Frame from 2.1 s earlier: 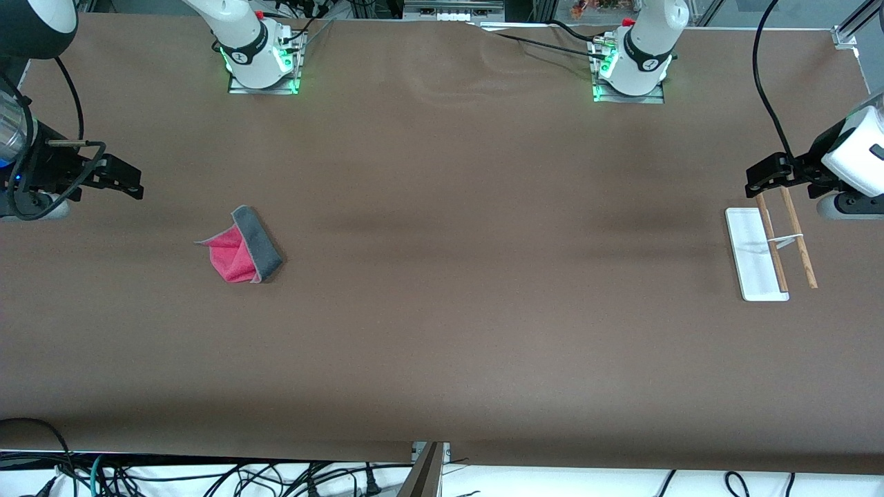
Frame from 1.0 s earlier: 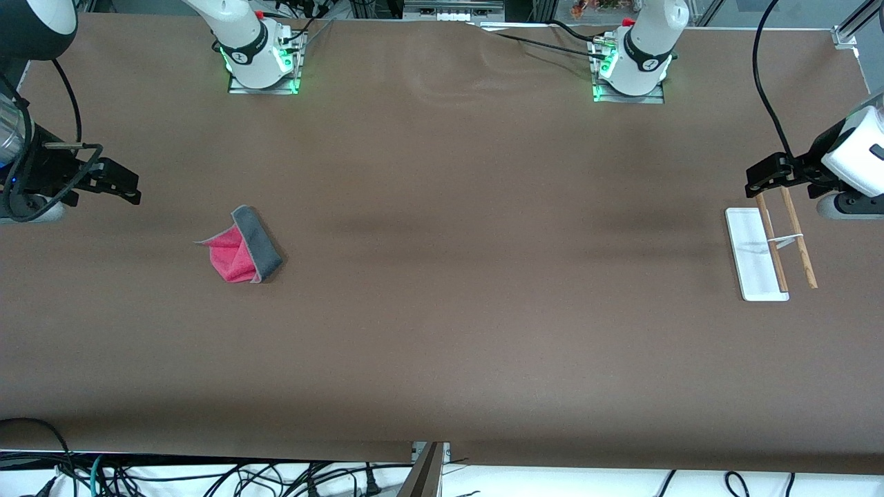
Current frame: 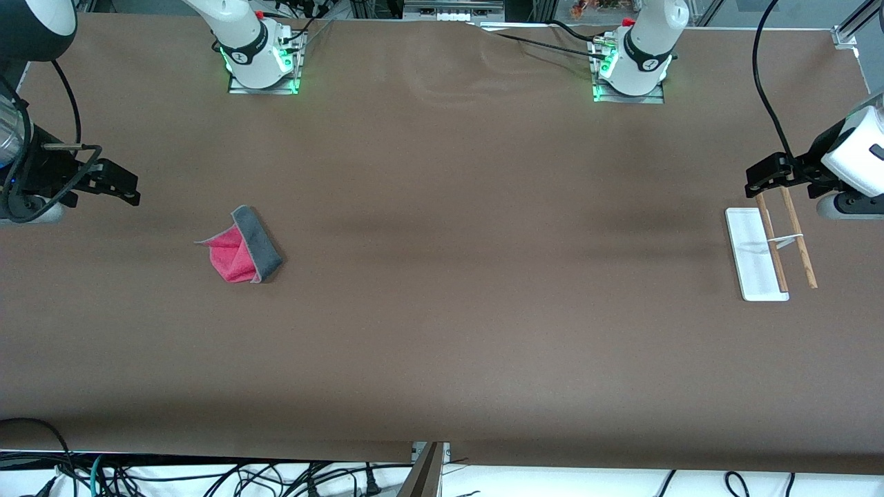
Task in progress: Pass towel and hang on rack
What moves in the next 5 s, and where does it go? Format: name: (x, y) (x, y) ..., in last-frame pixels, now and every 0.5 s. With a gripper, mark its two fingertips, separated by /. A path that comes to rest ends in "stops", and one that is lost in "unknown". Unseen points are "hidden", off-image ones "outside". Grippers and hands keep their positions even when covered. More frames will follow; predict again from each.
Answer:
robot's right gripper: (83, 205)/(139, 204) (83, 205)/(139, 204) (83, 206)/(139, 204) (88, 206)/(142, 205) (115, 224)/(160, 229) (152, 230)/(189, 242) (181, 223)/(214, 238) (185, 230)/(215, 245) (191, 232)/(218, 245) (193, 233)/(218, 247) (204, 239)/(213, 244)

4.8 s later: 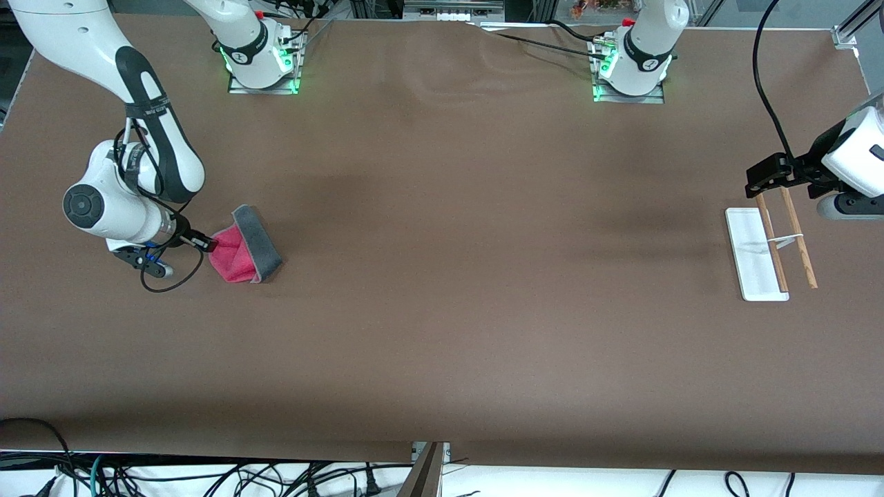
pink and grey towel: (243, 248) (242, 247) (237, 252) (237, 259) (298, 244) (359, 207) (414, 186) (469, 174) (500, 187) (514, 188) (510, 189)
robot's left gripper: (749, 192)/(806, 192) (749, 192)/(806, 192) (749, 192)/(806, 192) (749, 192)/(806, 192) (745, 192)/(802, 194) (709, 182)/(763, 190) (646, 171)/(690, 190) (605, 187)/(640, 206) (574, 189)/(604, 199) (542, 197)/(561, 215) (544, 186)/(562, 200)
robot's right gripper: (200, 236)/(216, 245) (208, 242)/(209, 242) (199, 245)/(199, 246) (206, 241)/(207, 241) (256, 211)/(257, 211) (347, 169)/(348, 169) (422, 141)/(423, 141) (468, 129)/(469, 130) (504, 144)/(505, 144) (520, 144)/(520, 144) (520, 144)/(520, 144)

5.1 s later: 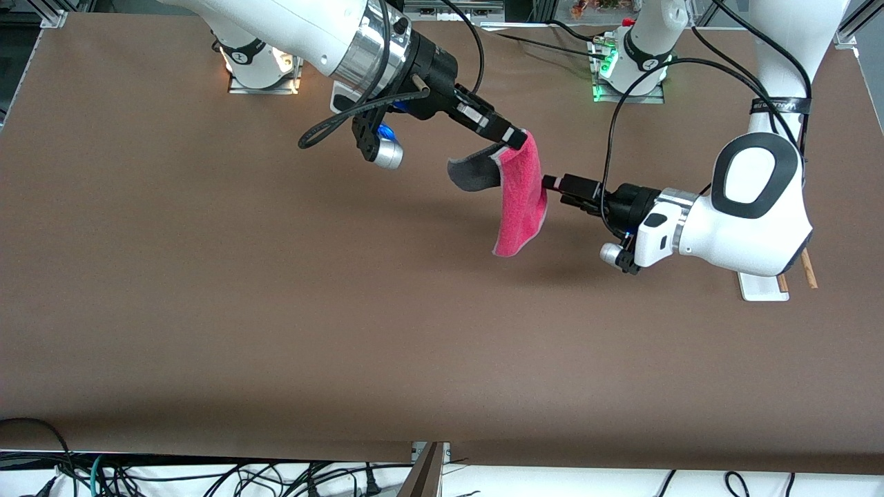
pink and grey towel: (510, 189) (508, 189) (507, 189) (506, 189) (506, 190) (508, 191) (510, 191) (510, 192) (538, 205) (565, 240) (637, 257)
robot's left gripper: (544, 181)/(563, 195) (544, 175)/(567, 180) (529, 177)/(553, 176) (526, 174)/(548, 172) (518, 180)/(534, 176) (520, 180)/(527, 178) (525, 180)/(526, 180) (527, 181)/(527, 181) (531, 182)/(532, 182) (573, 196)/(574, 196) (678, 210)/(679, 211)
robot's right gripper: (520, 144)/(520, 144) (520, 144)/(520, 145) (520, 144)/(520, 145) (520, 144)/(520, 145) (520, 144)/(520, 145) (520, 144)/(520, 145) (520, 145)/(520, 145) (521, 145)/(521, 146) (507, 141)/(526, 158) (450, 157)/(472, 182) (309, 169)/(341, 181)

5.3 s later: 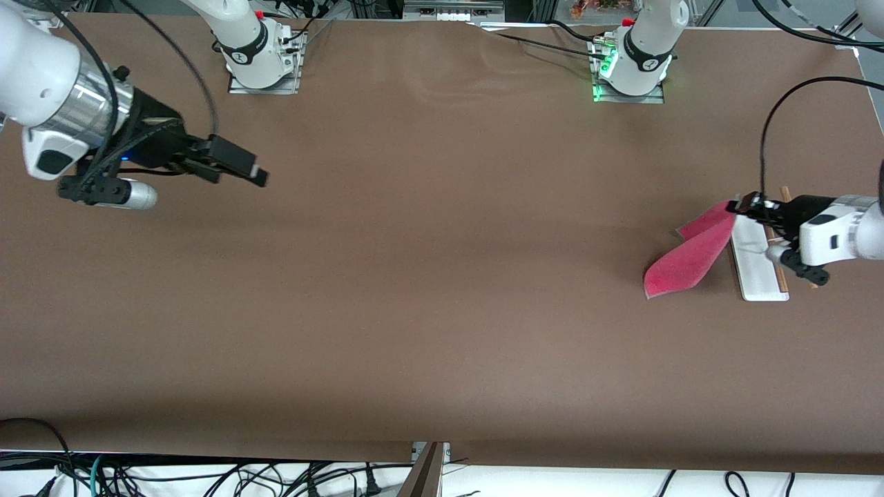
pink and grey towel: (693, 254) (725, 246) (757, 238) (784, 230) (784, 229) (777, 230) stops
robot's left gripper: (728, 205)/(729, 206) (808, 189)/(809, 189) (849, 203)/(850, 203) (875, 221)/(876, 221) (863, 232)/(864, 233) (850, 232)/(857, 238) (857, 231)/outside (877, 232)/outside (858, 244)/outside (832, 220)/outside (735, 181)/(791, 187)
robot's right gripper: (222, 181)/(265, 184) (118, 184)/(174, 182) (107, 186)/(164, 184) (111, 187)/(169, 185) stops

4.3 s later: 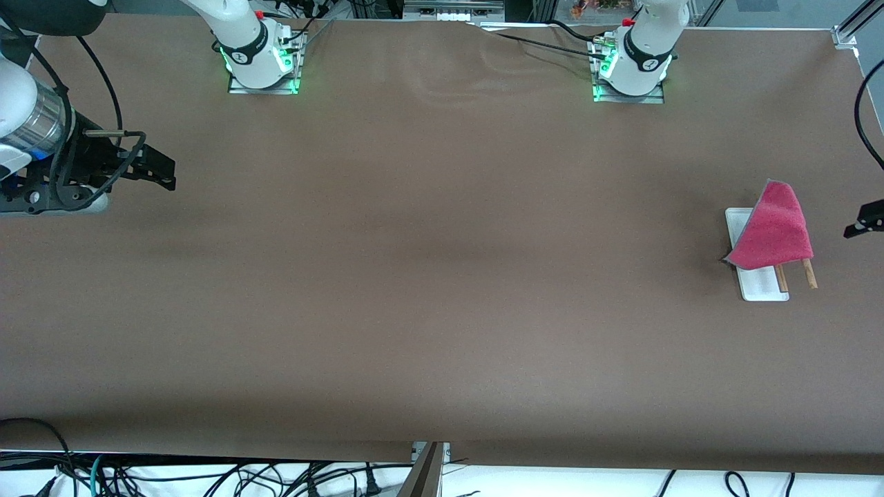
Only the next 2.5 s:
robot's left gripper: (848, 233)/outside (770, 193)/(826, 207) (706, 160)/(761, 161) (716, 161)/(769, 161) stops

